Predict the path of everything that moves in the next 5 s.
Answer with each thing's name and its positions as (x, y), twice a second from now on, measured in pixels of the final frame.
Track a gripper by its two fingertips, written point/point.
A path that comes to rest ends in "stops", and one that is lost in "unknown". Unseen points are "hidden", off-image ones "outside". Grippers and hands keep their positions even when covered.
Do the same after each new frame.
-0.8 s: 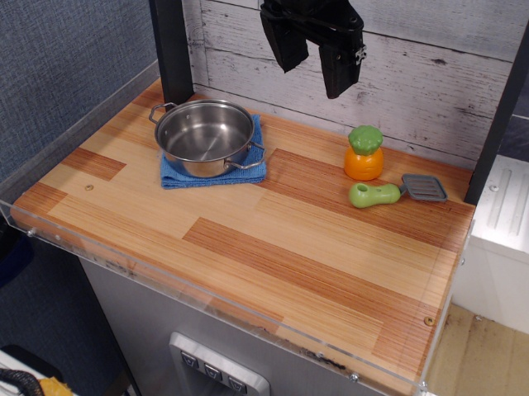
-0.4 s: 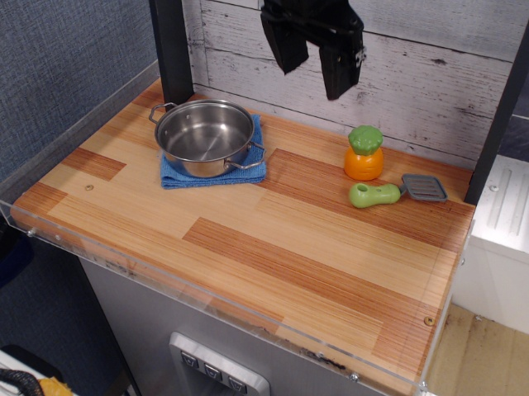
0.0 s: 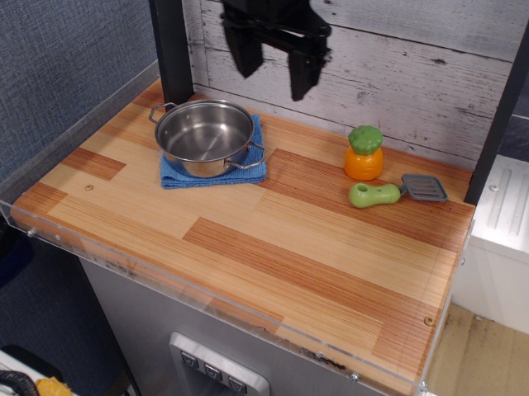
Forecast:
steel pot with two handles: (205, 138) (205, 138) (205, 138) (205, 138) (204, 138) (201, 139) (197, 133) (193, 115) (193, 104) (206, 132) (224, 174)
black robot gripper: (248, 76)/(298, 100) (227, 81)/(285, 94) (214, 107)/(274, 112) (214, 134)/(271, 134) (225, 143)/(262, 142) (238, 144)/(253, 144) (236, 134)/(247, 135) (232, 118)/(244, 119) (236, 112)/(247, 115) (249, 151)/(261, 155) (264, 205)/(276, 210)

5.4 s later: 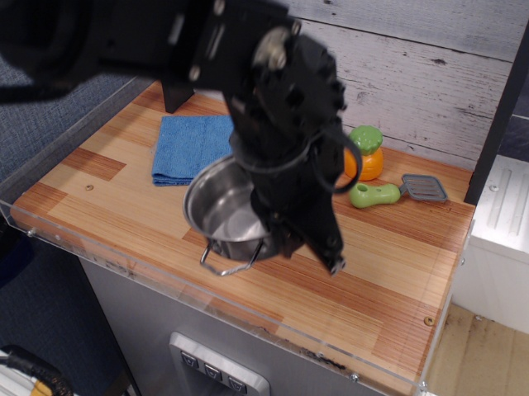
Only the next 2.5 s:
steel pot with two handles: (238, 208) (253, 239) (289, 250) (292, 248) (295, 247) (297, 246)
black robot gripper: (276, 248)/(288, 255) (277, 283)/(289, 291) (304, 291)/(315, 299) (296, 269)/(319, 291) (287, 246)/(323, 282) (280, 228)/(326, 275)

